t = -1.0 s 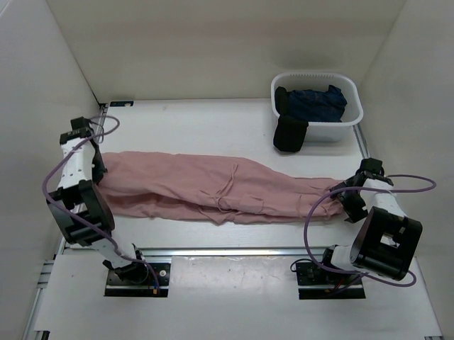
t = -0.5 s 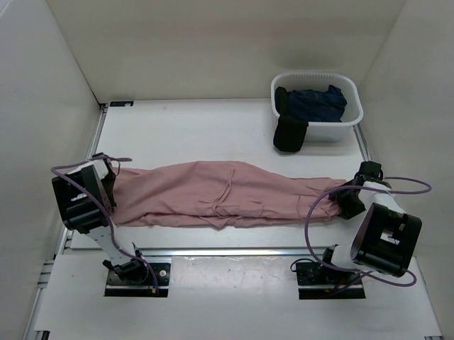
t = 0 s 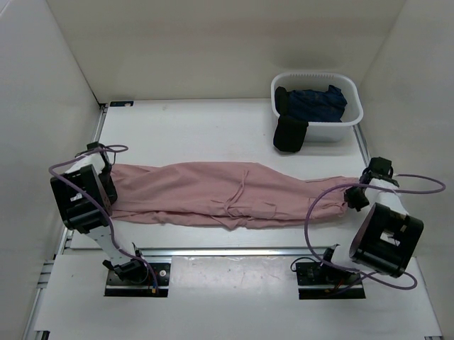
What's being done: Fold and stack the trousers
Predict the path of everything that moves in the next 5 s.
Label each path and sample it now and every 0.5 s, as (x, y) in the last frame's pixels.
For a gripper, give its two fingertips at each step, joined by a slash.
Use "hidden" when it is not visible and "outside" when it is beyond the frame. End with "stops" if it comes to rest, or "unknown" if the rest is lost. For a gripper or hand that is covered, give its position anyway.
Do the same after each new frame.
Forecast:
pink trousers: (223, 195) (215, 192) (201, 193) (199, 192) (200, 192) (203, 195) (206, 195) (221, 194) (254, 181) (249, 179) (247, 176)
robot's left gripper: (90, 211)/(107, 208) (105, 206)/(122, 205) (105, 204)/(122, 205) (105, 204)/(122, 205) (104, 204)/(122, 205) (104, 204)/(122, 205) (104, 204)/(122, 205) (104, 195)/(128, 194) (105, 185)/(128, 183) (106, 189)/(129, 187) (106, 191)/(130, 189)
robot's right gripper: (347, 203)/(347, 203) (287, 151)/(287, 151) (221, 162)/(222, 162) (176, 195)/(195, 180) (257, 188)/(257, 188) (256, 189)/(275, 189) (267, 197)/(286, 205) (299, 195)/(299, 195) (284, 152)/(285, 152) (230, 172)/(231, 172) (204, 168)/(224, 164)

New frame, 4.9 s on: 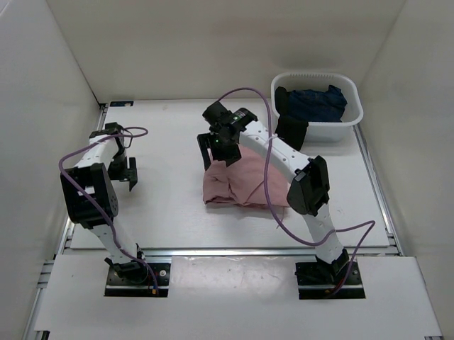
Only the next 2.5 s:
robot's left gripper: (106, 191)/(130, 190) (160, 139)/(183, 144) (210, 188)/(226, 201) (208, 177)/(225, 191) (106, 135)/(131, 133) (79, 175)/(103, 167)
robot's right gripper: (206, 169)/(225, 166) (271, 179)/(271, 179) (276, 190)/(276, 190) (275, 183)/(293, 190) (313, 162)/(334, 174) (333, 161)/(355, 176)

